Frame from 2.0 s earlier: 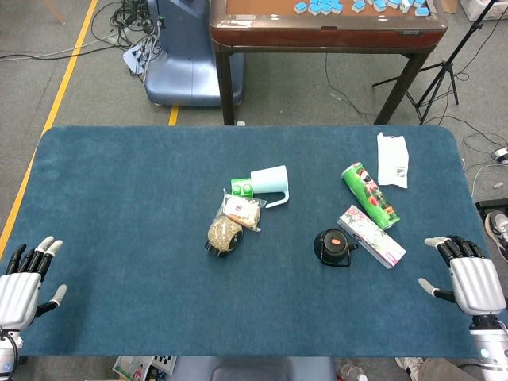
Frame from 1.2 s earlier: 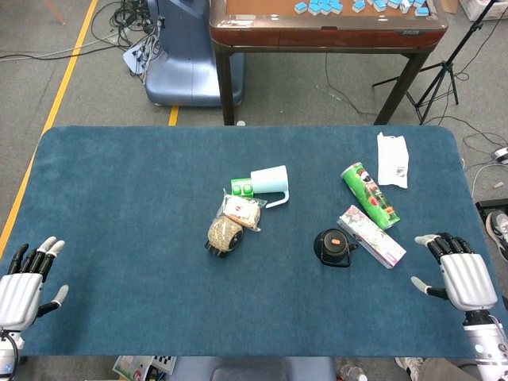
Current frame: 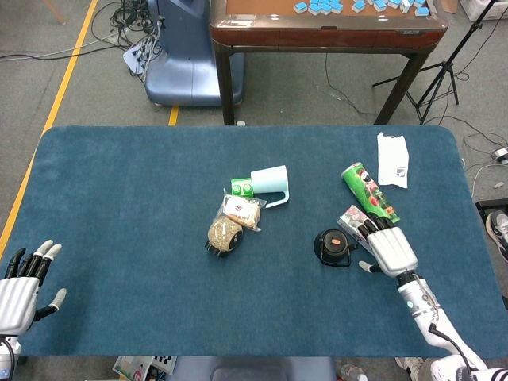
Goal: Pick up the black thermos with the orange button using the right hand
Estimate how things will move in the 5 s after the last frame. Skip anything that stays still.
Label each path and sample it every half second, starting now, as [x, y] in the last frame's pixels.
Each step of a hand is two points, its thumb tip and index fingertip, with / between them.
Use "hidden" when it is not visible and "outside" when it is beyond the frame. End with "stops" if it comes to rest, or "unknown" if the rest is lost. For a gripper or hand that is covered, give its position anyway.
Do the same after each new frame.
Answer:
black thermos with orange button: [333, 247] [329, 246] [315, 240] [309, 237] [307, 236] [310, 235] [312, 236] [320, 238] stops
left robot hand: [64, 290]/[60, 245] [61, 291]/[56, 247] [55, 293]/[49, 248] [54, 294]/[47, 250] [52, 295]/[45, 251] [47, 298]/[40, 254] [46, 299]/[39, 255] [49, 299]/[42, 254] [56, 297]/[49, 252] [56, 299]/[50, 254] [53, 301]/[47, 255]
right robot hand: [360, 263]/[356, 228] [339, 264]/[325, 224] [312, 254]/[298, 216] [297, 248]/[284, 210] [289, 251]/[275, 212] [281, 255]/[263, 218] [289, 254]/[270, 219] [306, 254]/[290, 215] [331, 258]/[315, 218] [342, 252]/[328, 212] [348, 252]/[335, 213]

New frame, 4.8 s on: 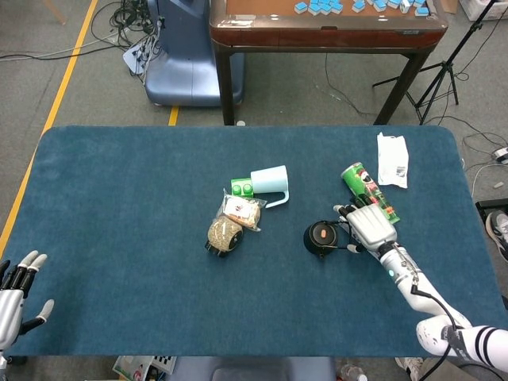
black thermos with orange button: [323, 238] [322, 241] [318, 244] [316, 246] [316, 246] [316, 247] [320, 250] [324, 253] [325, 254] stops
right robot hand: [348, 247]/[334, 208] [349, 259]/[335, 221] [342, 276]/[326, 238] [335, 281]/[321, 248] [327, 280]/[318, 252] [331, 283]/[322, 257] [337, 284]/[328, 258] [343, 287]/[334, 262] [345, 290]/[336, 266] [348, 294]/[338, 269] [350, 296]/[340, 270]

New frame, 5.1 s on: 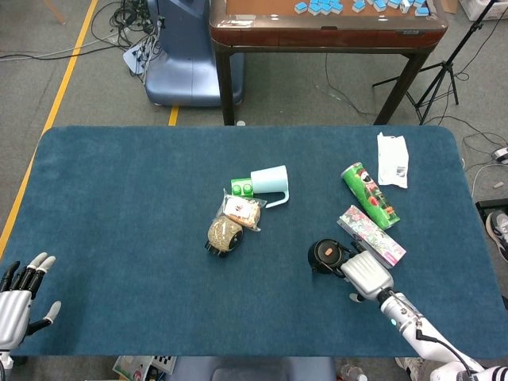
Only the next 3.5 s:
right robot hand: [350, 296]/[340, 271] [338, 285]/[333, 263] [328, 275]/[330, 255] [315, 264]/[328, 248] [308, 252]/[325, 241] [308, 241]/[322, 236] [312, 237]/[320, 236] [311, 238]/[319, 237]

